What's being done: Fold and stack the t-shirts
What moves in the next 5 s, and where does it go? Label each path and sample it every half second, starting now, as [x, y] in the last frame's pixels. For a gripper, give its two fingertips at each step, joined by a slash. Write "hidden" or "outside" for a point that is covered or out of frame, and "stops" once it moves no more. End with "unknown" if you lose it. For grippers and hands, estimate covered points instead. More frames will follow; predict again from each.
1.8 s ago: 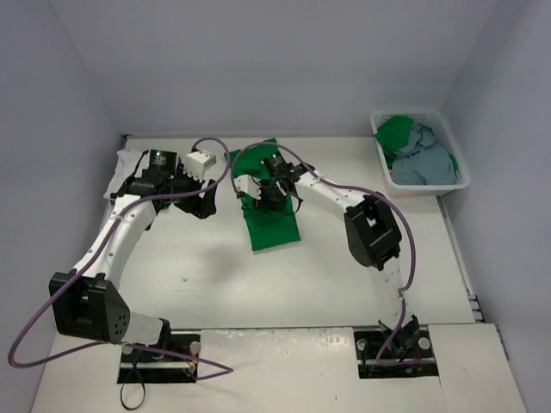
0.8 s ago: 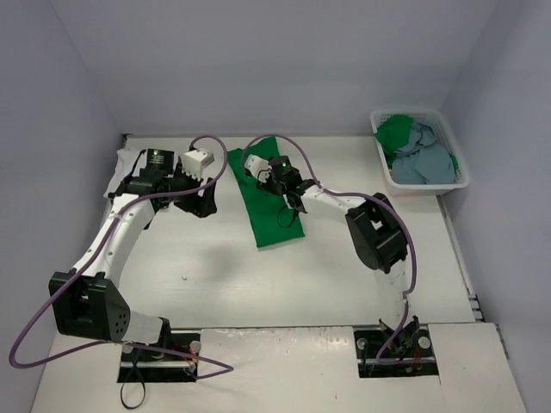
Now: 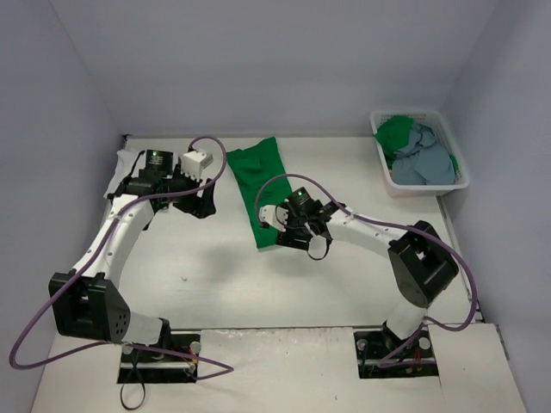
green t-shirt: [265, 193] [264, 193] [263, 193] [264, 196] [270, 224] [272, 231] [272, 227] [277, 229] [286, 236] [286, 234] [283, 228]
left gripper: [215, 212]/[202, 219] [214, 211]/[201, 218] [213, 211]/[199, 218] [214, 211]/[200, 217] [220, 210]/[208, 214] [249, 204]/[242, 205] [273, 217]/[266, 218] [274, 216]/[268, 217] [288, 212]/[281, 213] [273, 198]/[265, 200] [246, 188]/[238, 189]
right gripper: [278, 235]/[276, 244] [270, 237]/[268, 245] [262, 238]/[260, 247] [264, 240]/[264, 246] [274, 268]/[274, 274] [285, 268]/[285, 274] [289, 247]/[289, 253] [288, 239]/[289, 244] [285, 236]/[286, 241] [283, 233]/[283, 239] [277, 218]/[279, 223]

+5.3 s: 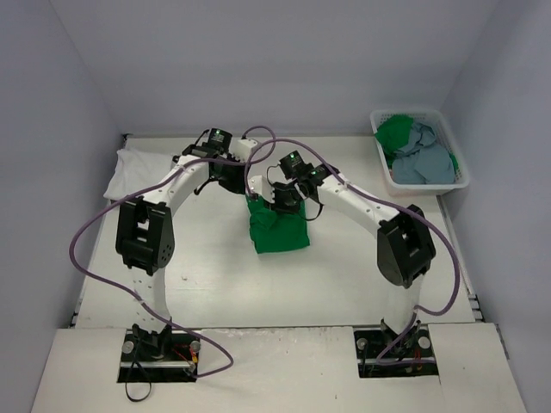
green t-shirt: [278, 221] [277, 211] [277, 207] stops
left gripper: [246, 193]/[238, 194] [244, 194]/[236, 195] [244, 196]/[237, 197] [243, 194]/[235, 195] [228, 177]/[218, 179] [242, 187]/[236, 189] [255, 191]/[250, 193] [279, 195]/[274, 198] [281, 197]/[275, 200] [270, 193]/[263, 197] [271, 196]/[264, 199]
right gripper: [272, 206]/[275, 211] [271, 194]/[275, 199] [265, 181]/[269, 186] [268, 167]/[275, 175] [286, 152]/[295, 163] [290, 172]/[299, 188] [292, 188]/[298, 206] [295, 191]/[299, 209] [297, 193]/[300, 208] [298, 196]/[300, 209] [299, 198]/[301, 203]

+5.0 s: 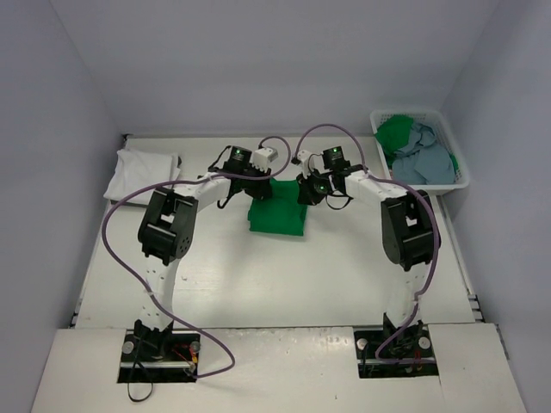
green t-shirt: [278, 206] [279, 205] [279, 205] [279, 205] [279, 206] [280, 207] [281, 207] [276, 208] [271, 208] [245, 199] [219, 191]
left gripper: [271, 196]/[263, 200] [273, 194]/[264, 197] [261, 192]/[252, 196] [253, 193]/[244, 196] [257, 200]/[250, 203] [263, 200]/[251, 204] [269, 200]/[253, 206] [268, 203]/[257, 207] [266, 205]/[262, 208] [238, 196]/[234, 199] [212, 187]/[208, 190]
right gripper: [299, 198]/[300, 204] [301, 194]/[309, 199] [293, 198]/[299, 202] [284, 203]/[290, 205] [276, 209]/[283, 210] [276, 211]/[284, 213] [277, 214]/[285, 216] [284, 212]/[292, 213] [292, 209]/[299, 210] [309, 201]/[316, 203] [320, 203]/[327, 205]

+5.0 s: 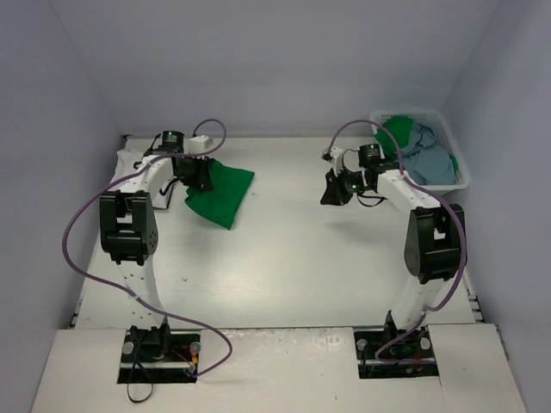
green t-shirt: [220, 192] [190, 172] [165, 164] [152, 168] [152, 174] [145, 175] [141, 175] stops
left gripper: [213, 188]/[208, 190] [185, 166]/[180, 169] [161, 157]/[154, 160] [146, 161]/[139, 164] [143, 169]/[136, 172] [140, 170]/[132, 172] [132, 166]/[123, 168] [128, 160]/[120, 163] [139, 162]/[132, 165] [138, 168]/[131, 170] [132, 164]/[125, 166]

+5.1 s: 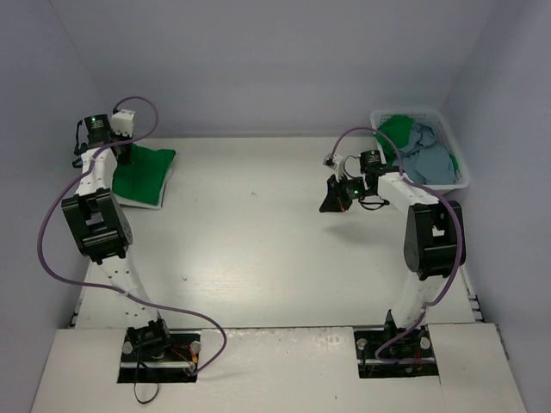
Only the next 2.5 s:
left gripper: [131, 163]/[124, 164] [129, 167]/[122, 169] [131, 171]/[124, 173] [133, 165]/[124, 167] [148, 165]/[134, 169] [182, 221]/[167, 234]
right gripper: [319, 210]/[326, 212] [319, 210]/[326, 212] [319, 212]/[326, 213] [322, 212]/[332, 214] [341, 210]/[356, 215] [380, 212]/[393, 222]

